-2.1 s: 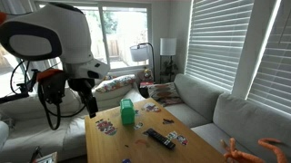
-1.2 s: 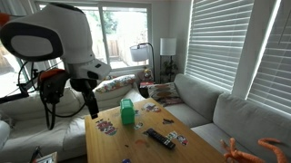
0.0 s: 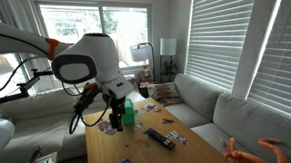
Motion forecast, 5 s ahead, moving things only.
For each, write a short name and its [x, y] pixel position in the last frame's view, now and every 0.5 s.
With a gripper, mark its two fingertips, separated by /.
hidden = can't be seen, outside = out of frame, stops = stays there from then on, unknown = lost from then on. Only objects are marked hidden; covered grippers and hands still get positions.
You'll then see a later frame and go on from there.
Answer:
gripper: [121, 131]/[124, 115] [118, 134]/[124, 119] [117, 135]/[124, 120] [117, 135]/[124, 120] [117, 136]/[125, 122] [120, 145]/[134, 131] [117, 155]/[133, 142] [116, 161]/[133, 150] outside/[133, 154] outside/[133, 157] outside/[131, 160]

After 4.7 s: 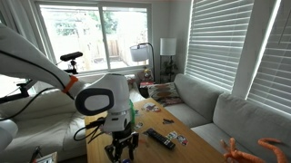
small purple toy: [127, 161] [127, 161] [124, 157] [117, 148] [114, 147] hidden hidden hidden hidden hidden hidden
gripper: outside/[132, 159] outside/[130, 160] [118, 156]/[125, 151] [110, 144]/[117, 139] [105, 145]/[112, 139] [104, 143]/[111, 137] [98, 139]/[106, 135] [95, 147]/[103, 142] [94, 154]/[103, 148] [97, 157]/[105, 151] [101, 160]/[110, 154]

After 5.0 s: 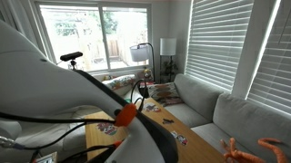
gripper: [101, 160]/[110, 154] [116, 158]/[125, 153] outside/[131, 160] outside/[132, 160] outside/[134, 159] outside/[135, 154] outside/[135, 154] [125, 161]/[132, 157] [120, 153]/[121, 153] [114, 150]/[119, 146] [113, 161]/[124, 148]

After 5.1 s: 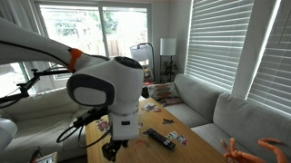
gripper: [113, 161]/[124, 148] outside/[124, 150] outside/[122, 160] outside outside/[125, 161] outside outside outside outside/[122, 155] outside/[115, 160] outside

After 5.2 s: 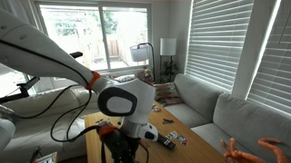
small purple toy: hidden hidden [127, 161] [134, 157] [143, 155] [147, 157] [147, 156] [146, 156] [139, 155] [134, 157] [134, 159]
gripper: outside outside outside [146, 158]/[146, 150] [147, 157]/[147, 149] [163, 154]/[162, 147] [165, 151]/[164, 145] [153, 157]/[154, 150] [139, 161]/[144, 154] outside/[142, 157] outside/[144, 158]

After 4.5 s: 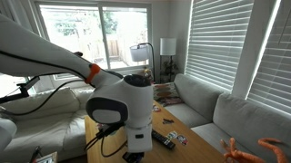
gripper: outside/[142, 157] outside/[145, 158] outside/[144, 151] [121, 156]/[136, 139] [123, 155]/[137, 137] [122, 161]/[138, 142] outside/[139, 149] outside/[142, 155] outside/[144, 156] outside/[144, 157] outside/[145, 155]

